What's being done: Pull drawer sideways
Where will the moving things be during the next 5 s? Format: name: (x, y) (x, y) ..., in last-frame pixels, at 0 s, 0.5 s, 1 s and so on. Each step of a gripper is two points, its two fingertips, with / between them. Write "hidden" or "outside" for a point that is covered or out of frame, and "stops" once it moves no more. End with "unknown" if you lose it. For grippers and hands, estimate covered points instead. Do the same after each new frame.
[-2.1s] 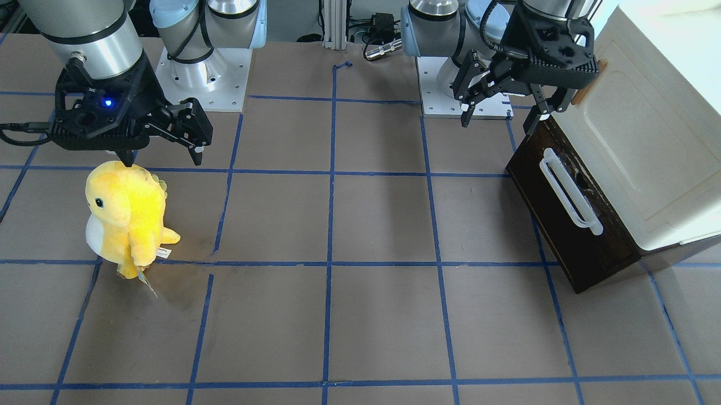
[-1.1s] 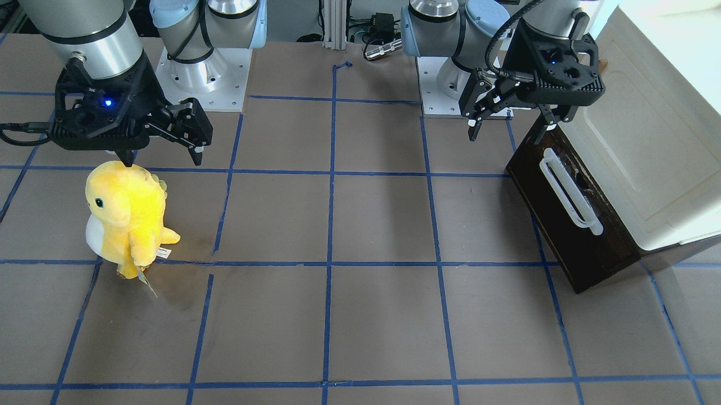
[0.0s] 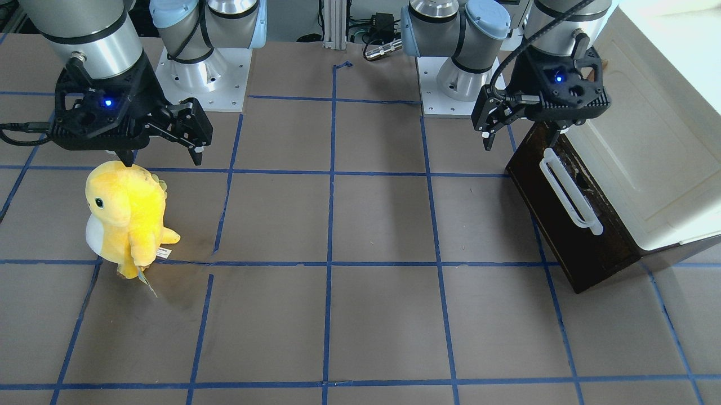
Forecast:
robot's left gripper: (542, 147)/(486, 151) (542, 172)/(493, 183) (556, 179)/(511, 197) (555, 176)/(516, 198) (570, 177)/(533, 199) (573, 185)/(538, 203) (577, 191)/(544, 206) (583, 190)/(551, 205) (586, 190)/(555, 203) stops

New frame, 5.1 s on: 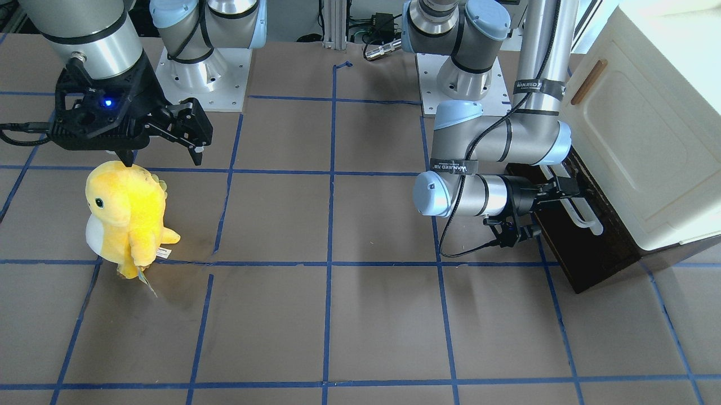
robot's left gripper: (582, 192)/(562, 201) (582, 192)/(563, 201) (582, 192)/(562, 201) (577, 192)/(560, 200) (576, 193)/(560, 199) (575, 193)/(562, 199) (575, 193)/(563, 198) (574, 193)/(564, 198) (574, 194)/(564, 198) (572, 196)/(562, 200) (568, 197)/(558, 201)

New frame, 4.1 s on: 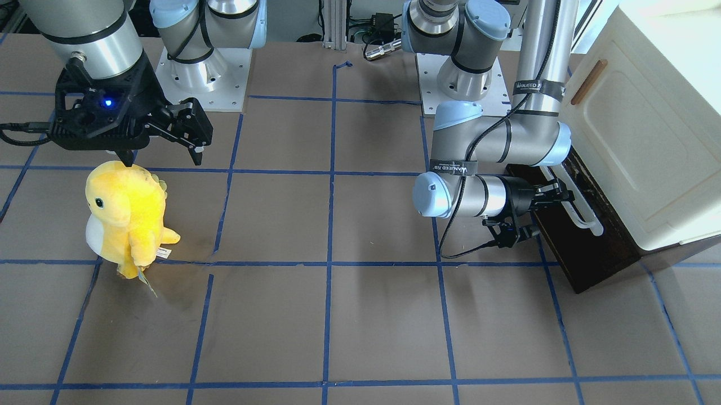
dark wooden drawer with white handle: (618, 190) (618, 190) (618, 190) (618, 190) (618, 190) (618, 190) (618, 190) (616, 191) (614, 191) (606, 194) (594, 196)
robot's left gripper: (573, 195)/(563, 199) (570, 196)/(561, 201) (568, 197)/(558, 201) (568, 195)/(558, 200) (569, 195)/(559, 199) (569, 195)/(561, 199) (570, 196)/(562, 199) (569, 197)/(561, 200) (564, 198)/(555, 201) (555, 200)/(547, 203) (543, 202)/(535, 205)

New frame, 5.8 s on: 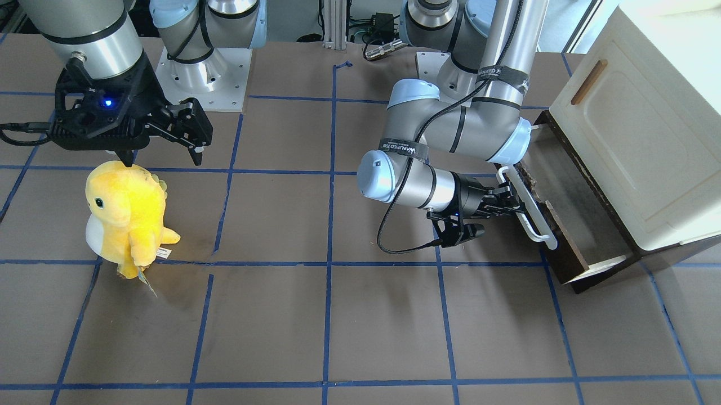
robot's left gripper: (524, 208)/(516, 211) (519, 208)/(511, 211) (517, 207)/(509, 211) (524, 202)/(504, 210) (534, 204)/(499, 216) (518, 204)/(474, 215) (513, 183)/(464, 189) (493, 155)/(443, 151) (504, 152)/(448, 145) (518, 144)/(461, 139) (521, 140)/(464, 137)

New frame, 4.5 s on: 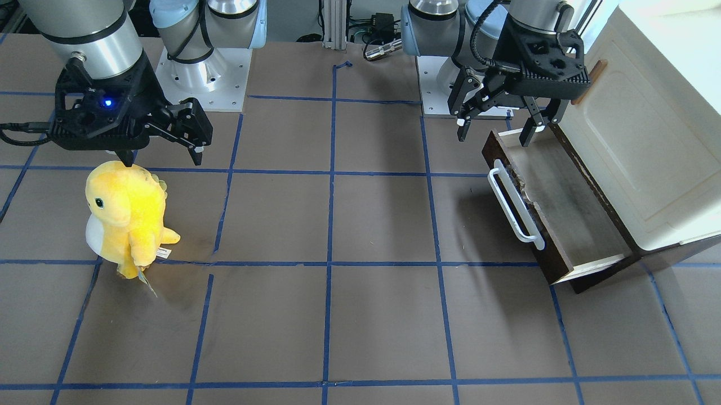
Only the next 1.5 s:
robot's left gripper: (518, 143)/(461, 139) (521, 139)/(464, 136) (527, 132)/(470, 130) (532, 129)/(475, 129)

